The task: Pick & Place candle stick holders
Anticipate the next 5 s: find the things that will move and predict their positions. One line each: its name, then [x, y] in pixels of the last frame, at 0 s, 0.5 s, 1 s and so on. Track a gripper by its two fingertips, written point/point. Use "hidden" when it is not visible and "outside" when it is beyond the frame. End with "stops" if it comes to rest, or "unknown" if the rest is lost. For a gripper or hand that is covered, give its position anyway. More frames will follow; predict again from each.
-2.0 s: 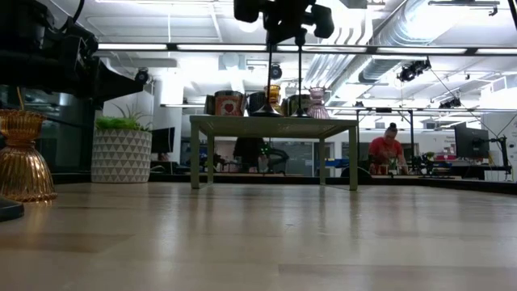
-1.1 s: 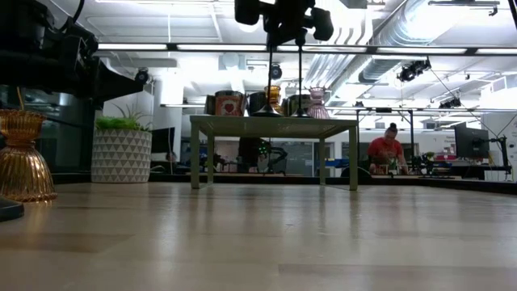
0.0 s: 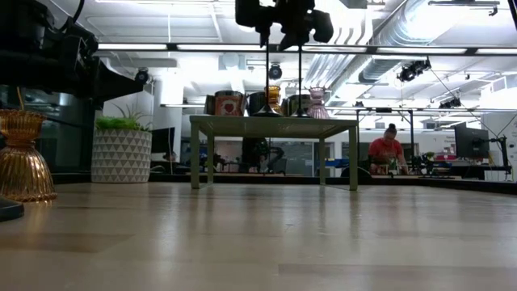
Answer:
robot's right gripper: [262, 46]/[278, 49] [256, 45]/[276, 50] [255, 45]/[276, 49] [258, 43]/[278, 49] [250, 52]/[268, 59] [253, 83]/[257, 84] [266, 106]/[266, 106] [268, 110]/[268, 110] [270, 112]/[270, 112] [271, 113]/[271, 113] [275, 103]/[275, 103]

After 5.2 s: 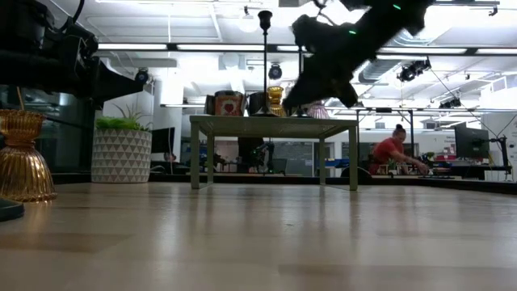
robot's right gripper: [284, 106]/[284, 106] [339, 105]/[339, 105] [387, 96]/[387, 96] [404, 81]/[404, 81] [417, 81]/[417, 81] stops

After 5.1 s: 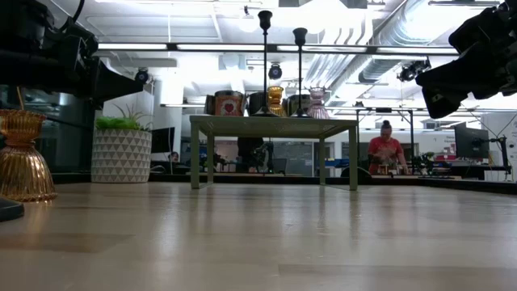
robot's left gripper: [142, 88]/[142, 88] [142, 88]/[142, 88] [141, 83]/[141, 83] [134, 81]/[124, 65] [114, 112]/[100, 92] [102, 102]/[87, 82] [83, 98]/[76, 72] [59, 85]/[48, 56] [31, 90]/[18, 67] [10, 74]/[0, 51] [7, 81]/outside

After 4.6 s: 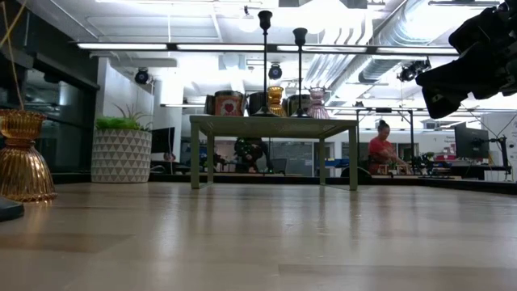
amber ribbed glass candle holder: [20, 157] [20, 157] [20, 157] [20, 157] [20, 157] [20, 157] [20, 156] [19, 155] [47, 136] [91, 109] [137, 84]
robot's left gripper: [11, 74]/[1, 53] outside outside outside [35, 134]/[17, 115] [40, 134]/[24, 119] [40, 131]/[28, 120] [40, 128]/[31, 121] [60, 115]/[55, 107] [104, 86]/[107, 79] [141, 59]/[149, 55]

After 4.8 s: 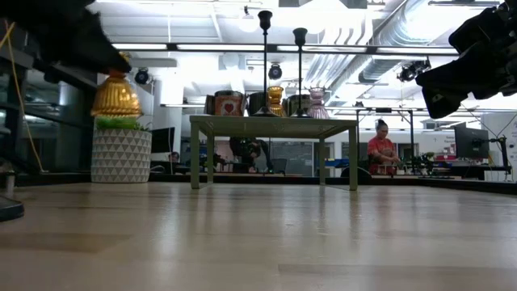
amber ribbed glass candle holder: [117, 85] [168, 82] [211, 81] [222, 83] [231, 86] [229, 96] stops
robot's left gripper: [126, 68]/[132, 62] [173, 53]/[181, 49] [216, 65]/[224, 62] [221, 69]/[231, 67] [232, 74]/[242, 74] [227, 85]/[238, 84] [226, 86]/[237, 85] [224, 93]/[236, 91] stops

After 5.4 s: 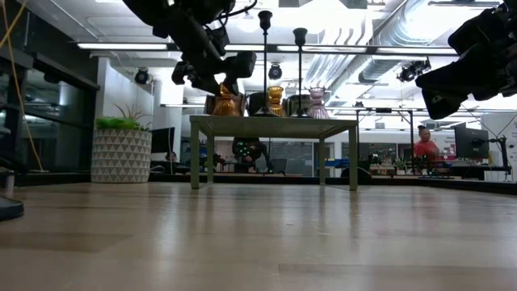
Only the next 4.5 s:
robot's left gripper: [224, 93]/[237, 92] [220, 92]/[238, 91] [229, 83]/[246, 81] [227, 72]/[244, 72] [207, 62]/[225, 59] [147, 50]/[143, 29] [64, 52]/outside [29, 67]/outside [21, 75]/outside [38, 69]/outside

